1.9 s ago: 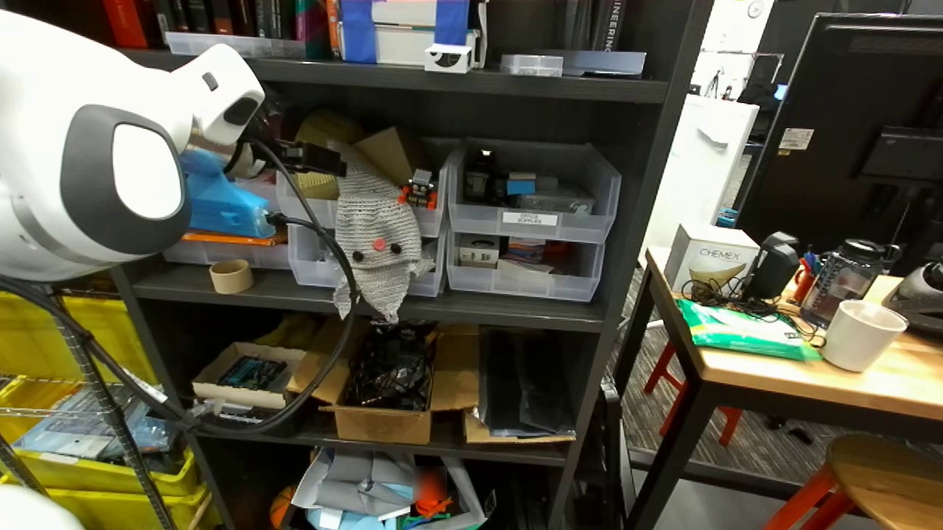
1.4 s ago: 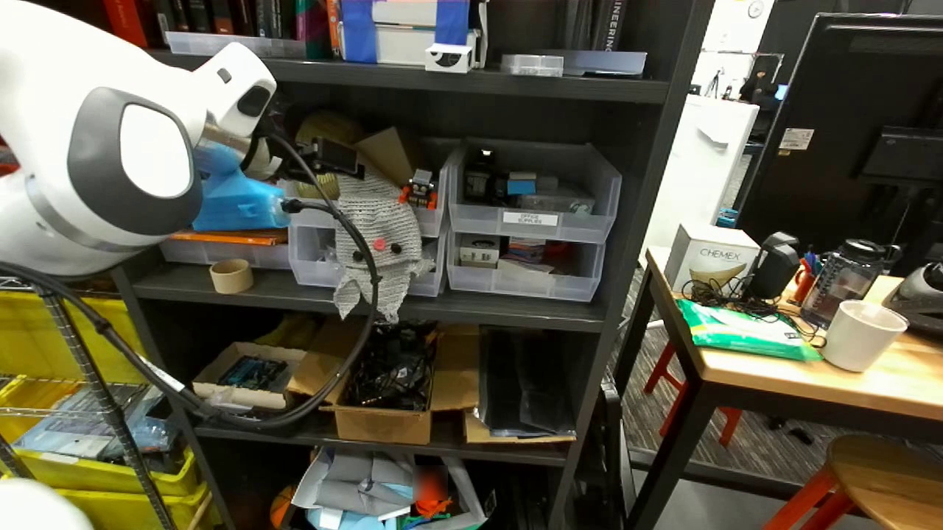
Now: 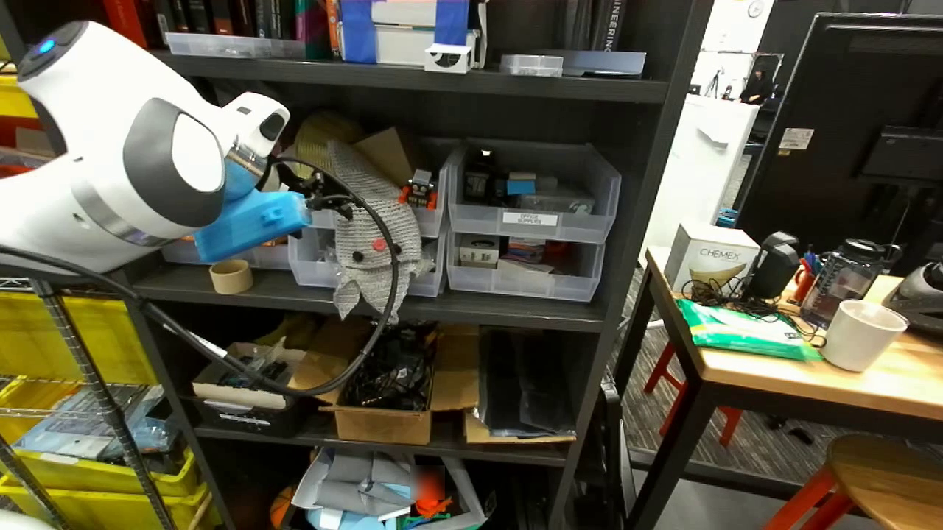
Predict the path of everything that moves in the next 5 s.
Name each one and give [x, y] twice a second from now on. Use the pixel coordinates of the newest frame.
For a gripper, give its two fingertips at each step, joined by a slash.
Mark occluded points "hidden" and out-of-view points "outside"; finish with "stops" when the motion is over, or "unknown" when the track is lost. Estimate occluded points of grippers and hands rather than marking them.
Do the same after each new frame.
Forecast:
grey knitted octopus hat: [374, 234] [374, 234] [374, 234] [374, 234] [373, 235] [371, 235] [367, 231] [361, 226] [351, 205] [342, 184] [330, 160]
robot gripper: [354, 215]/[337, 183] [359, 216]/[345, 184] [367, 217]/[352, 185] [368, 223]/[355, 192] [366, 231]/[354, 204] [363, 238]/[354, 216] [359, 227]/[350, 210] [354, 210]/[347, 199] [339, 169]/[335, 160] [326, 146]/[322, 139] [314, 113]/[309, 107]

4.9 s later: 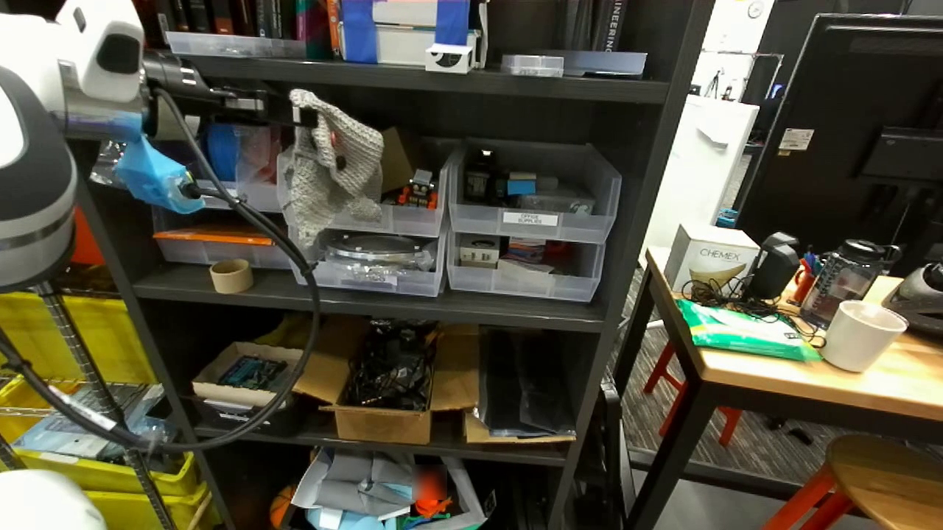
grey knitted octopus hat: [332, 163] [316, 134] [252, 107] [183, 79] [115, 52] [67, 58] [18, 65] [5, 48] [26, 34] [56, 21] [85, 9]
robot gripper: [317, 118]/[312, 112] [295, 80]/[290, 75] outside outside outside outside outside outside outside outside outside

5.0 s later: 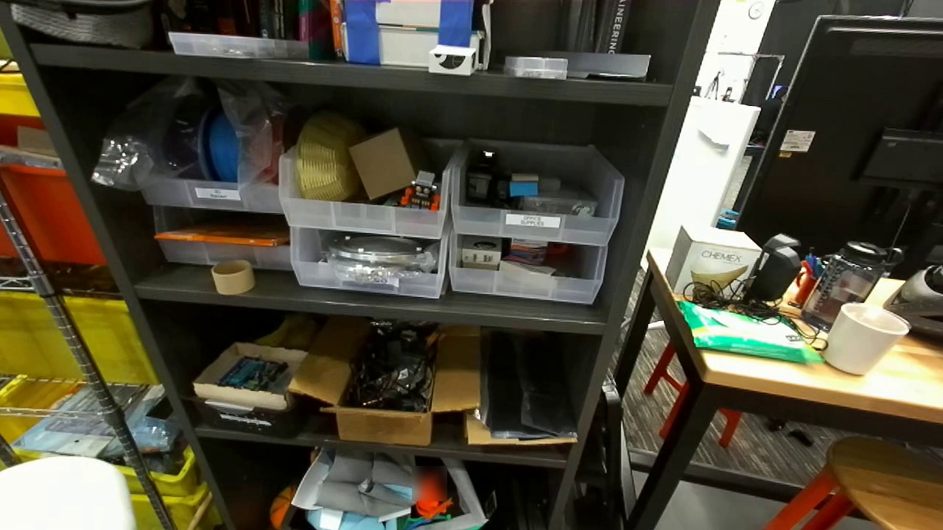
grey knitted octopus hat: [85, 9] [113, 9] [125, 12] stops
robot gripper: outside outside outside outside outside [208, 51]/[186, 26] [268, 120]/[247, 100] [309, 138]/[287, 123] [334, 149]/[314, 136] [352, 158]/[334, 147] [346, 174]/[327, 160]

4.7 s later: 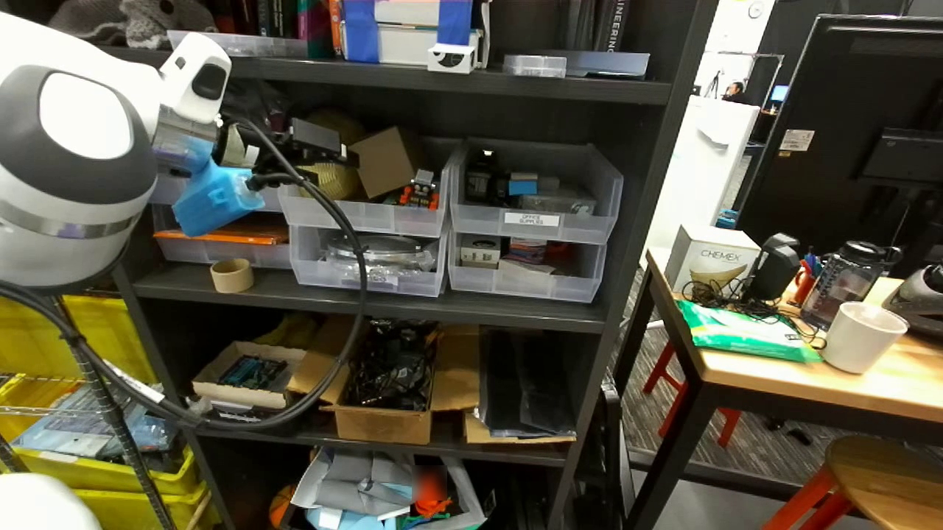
robot gripper: [358, 160]/[340, 150] [340, 182]/[321, 164] [321, 203]/[301, 179] [301, 223]/[281, 193] [271, 242]/[255, 210] [242, 261]/[229, 228] [221, 268]/[209, 236] [206, 266]/[194, 237] [204, 265]/[191, 239] [220, 265]/[204, 244] [233, 268]/[216, 250]

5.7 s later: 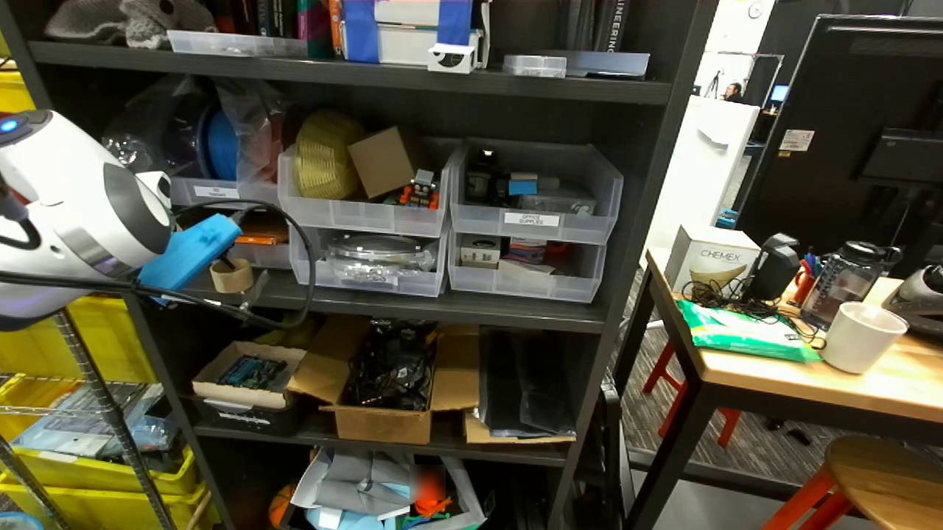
tan tape roll: [231, 275] [231, 275] [231, 275] [231, 275] [231, 275] [231, 275] [231, 275] [229, 270] [226, 258] [222, 243] [233, 234]
robot gripper: [236, 269]/[220, 252] [228, 266]/[206, 266] [222, 262]/[192, 284] [221, 261]/[189, 292] [225, 262]/[195, 293] [228, 263]/[201, 294] [227, 268]/[212, 290] [224, 267]/[217, 277] [218, 254]/[212, 264] [212, 239]/[206, 249] [221, 231]/[215, 241]

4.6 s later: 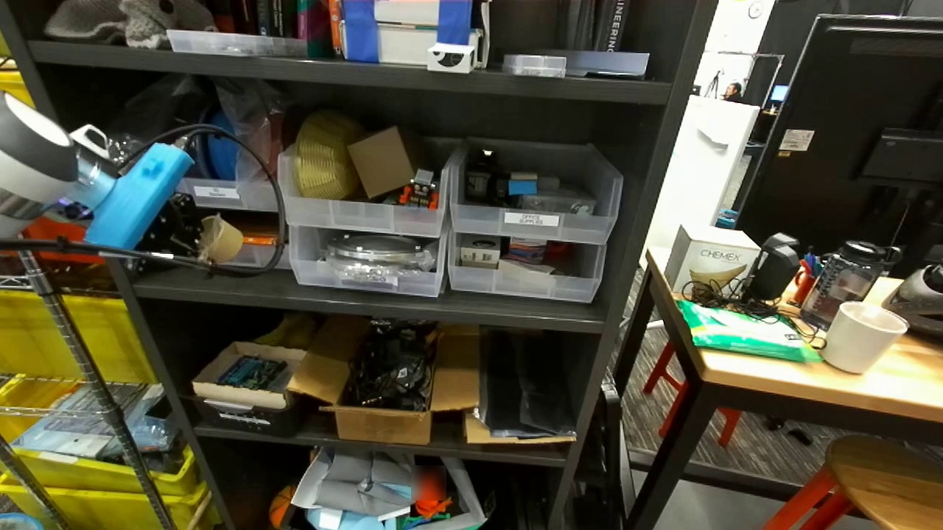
tan tape roll: [221, 240] [236, 233] [217, 223] [196, 212] [189, 208] [186, 220] [183, 232] [183, 232] [190, 209] [199, 186] [207, 160]
robot gripper: [211, 236]/[205, 246] [223, 230]/[217, 240] [205, 221]/[200, 231] [185, 211]/[180, 222] [177, 206]/[172, 218] [175, 218]/[170, 230] [173, 231]/[168, 241] [172, 231]/[168, 241] [180, 207]/[176, 217] [188, 183]/[184, 194] [194, 157]/[190, 169]

